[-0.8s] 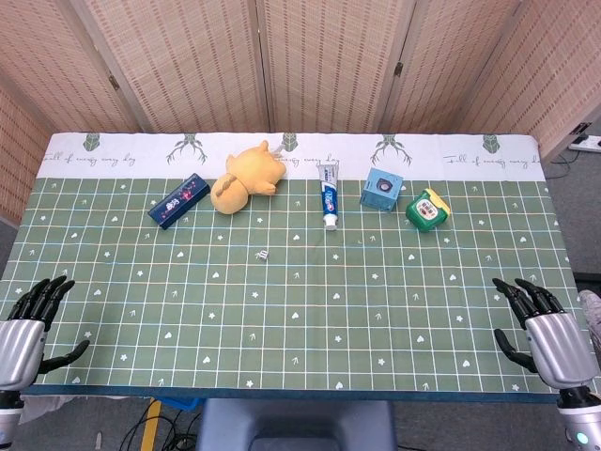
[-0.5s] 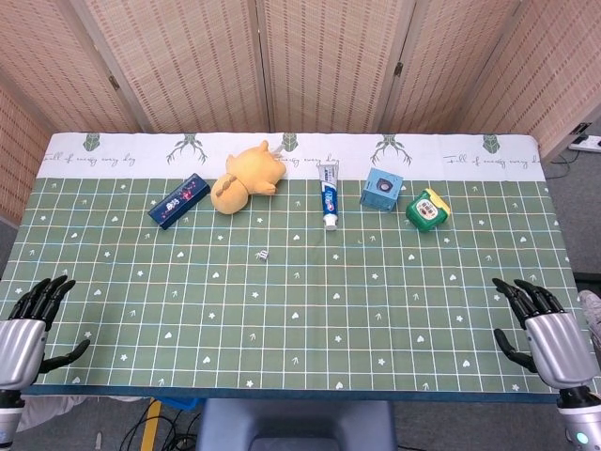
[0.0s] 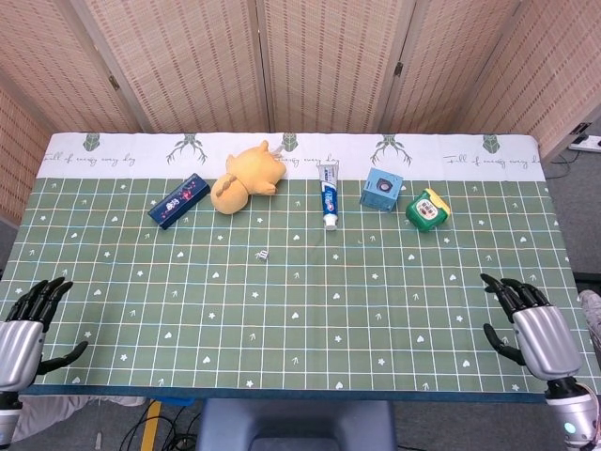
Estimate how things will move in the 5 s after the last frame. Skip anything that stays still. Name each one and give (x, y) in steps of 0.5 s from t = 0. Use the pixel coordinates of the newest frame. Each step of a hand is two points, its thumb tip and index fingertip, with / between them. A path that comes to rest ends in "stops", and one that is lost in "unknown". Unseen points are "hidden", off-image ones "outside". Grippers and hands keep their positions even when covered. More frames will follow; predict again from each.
left robot hand: (86, 343)/(71, 283) (85, 344)/(71, 284) (79, 344)/(64, 284) (72, 345)/(56, 284) (59, 349)/(39, 290) (53, 352)/(31, 293) (49, 353)/(26, 295) (46, 354)/(22, 295) (45, 353)/(21, 294) (45, 353)/(21, 294) (51, 352)/(29, 293)
right robot hand: (485, 325)/(482, 274) (435, 305)/(423, 258) (360, 278)/(347, 247) (302, 265)/(292, 244) (271, 264)/(260, 244) (265, 262)/(255, 246) (264, 259)/(256, 247) (263, 258)/(256, 248) (263, 258)/(256, 249) (262, 258)/(255, 246) (291, 261)/(283, 247)

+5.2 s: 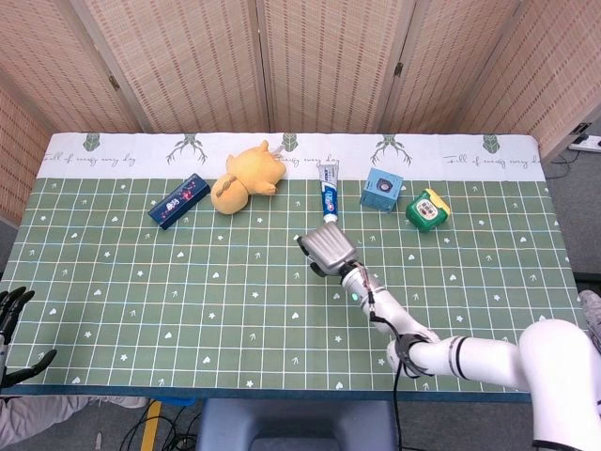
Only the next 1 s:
small white die: hidden (313, 247) (272, 236)
left robot hand: (54, 351)/(34, 292) (63, 349)/(44, 289) (68, 347)/(49, 286)
right robot hand: (311, 264)/(302, 248) (320, 254)/(304, 221) (339, 252)/(320, 208)

